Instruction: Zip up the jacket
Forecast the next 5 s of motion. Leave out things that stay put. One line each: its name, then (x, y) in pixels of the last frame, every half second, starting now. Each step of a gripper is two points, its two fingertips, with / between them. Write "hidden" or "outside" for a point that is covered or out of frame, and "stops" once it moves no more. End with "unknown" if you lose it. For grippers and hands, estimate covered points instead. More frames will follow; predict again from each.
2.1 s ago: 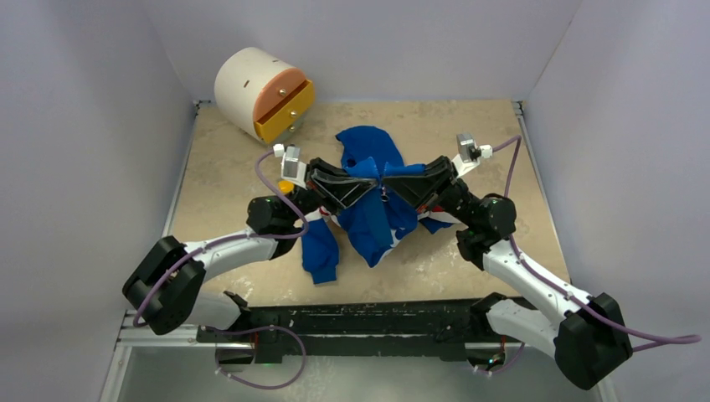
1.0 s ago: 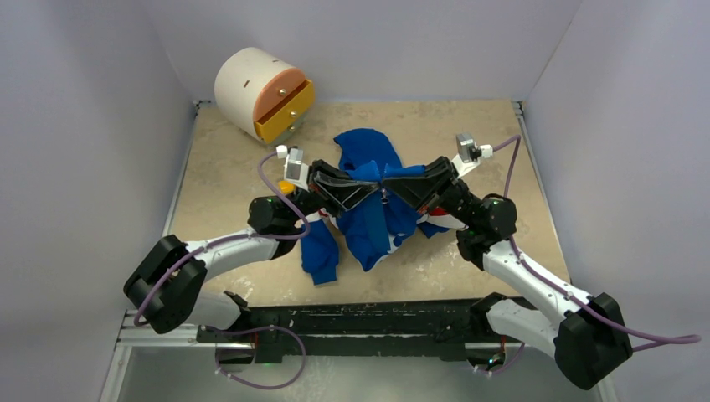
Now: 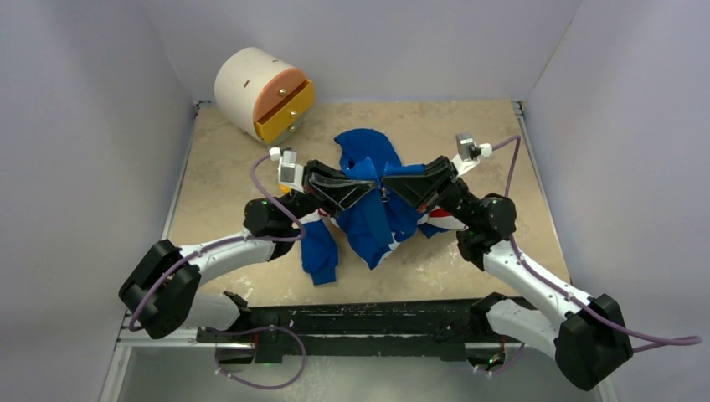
blue, red and white jacket: (375, 205) (375, 205) (375, 206) (375, 208) (375, 210) (375, 220) (377, 224) stops
robot's left gripper: (376, 180)/(376, 182) (377, 180)/(378, 182) (379, 183)/(379, 184) (383, 186)/(383, 188) (384, 190)/(384, 192) (384, 210)/(384, 211) (384, 238)/(384, 239) (383, 255)/(383, 256) (382, 256)/(383, 257) stops
robot's right gripper: (383, 176)/(383, 176) (383, 176)/(383, 176) (383, 174)/(383, 174) (384, 173)/(384, 173) (383, 172)/(383, 172) (378, 192)/(378, 192) (381, 222)/(381, 222) (386, 230)/(392, 230) (400, 239)/(413, 241) (386, 237)/(401, 224) (387, 271)/(386, 250)

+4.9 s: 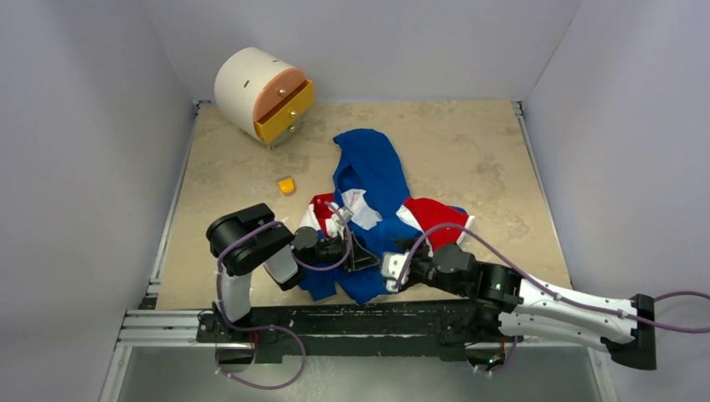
robot's right gripper: (384, 265)/(388, 241) (381, 274)/(378, 264) (379, 285)/(375, 278) (381, 285)/(377, 280) (380, 284)/(376, 279) (376, 275)/(376, 275) (376, 268)/(376, 268) (386, 283)/(381, 274) (385, 281)/(377, 272) (380, 274)/(378, 272) (378, 271)/(378, 271)

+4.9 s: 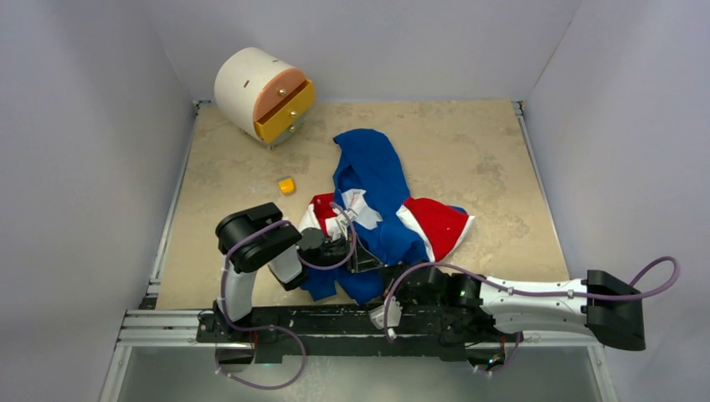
robot's left gripper: (384, 265)/(384, 265) (384, 265)/(385, 266) (384, 266)/(385, 266) (384, 262)/(384, 263) (385, 260)/(385, 260) (383, 257)/(384, 258) (381, 256)/(381, 257) (381, 253)/(382, 254) (384, 247)/(384, 247) (386, 253)/(387, 254) (385, 269)/(386, 270)
robot's right gripper: (378, 271)/(378, 271) (380, 270)/(380, 270) (383, 266)/(383, 266) (384, 258)/(384, 258) (388, 250)/(388, 250) (388, 244)/(388, 244) (386, 233)/(386, 233) (384, 228)/(384, 228) (386, 217)/(386, 217) (389, 224)/(389, 224) (385, 243)/(385, 243)

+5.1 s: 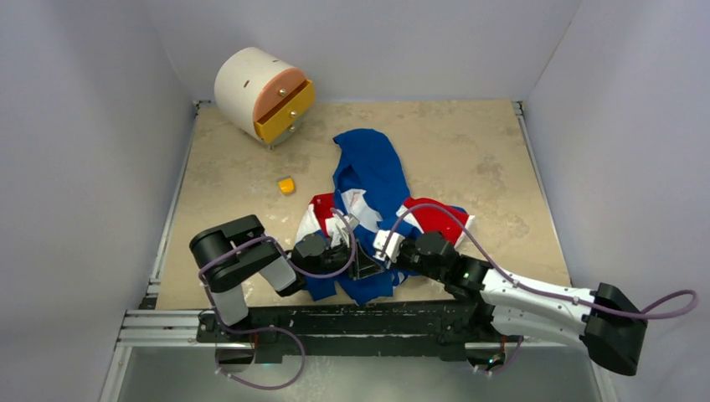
robot's left gripper: (384, 271)/(385, 272) (382, 274)/(382, 275) (382, 272)/(383, 273) (382, 265)/(383, 266) (373, 273)/(380, 277) (368, 258)/(379, 262) (373, 250)/(384, 247) (371, 238)/(378, 231) (364, 245)/(371, 236) (371, 237)/(377, 229) (373, 230)/(376, 225)
robot's right gripper: (383, 245)/(383, 245) (379, 249)/(380, 244) (381, 244)/(381, 244) (384, 237)/(384, 237) (386, 219)/(386, 219) stops

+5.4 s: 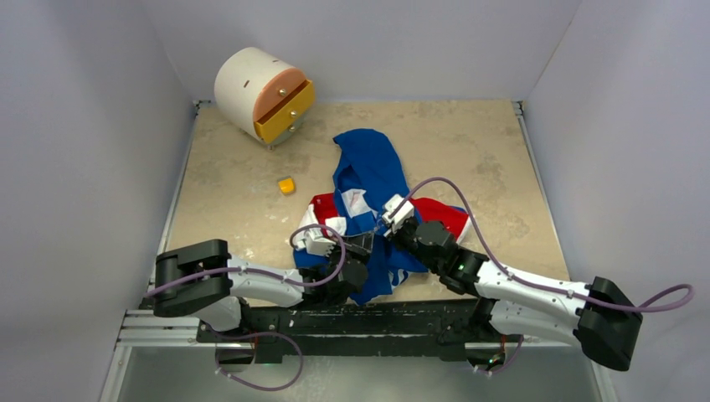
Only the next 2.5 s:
robot's left gripper: (371, 231)/(371, 231) (363, 242)/(363, 241) (351, 254)/(352, 253) (346, 259)/(352, 256) (336, 231)/(362, 238) (345, 215)/(368, 228)
robot's right gripper: (383, 219)/(383, 219) (374, 222)/(374, 222) (368, 217)/(368, 217) (368, 203)/(368, 203) stops

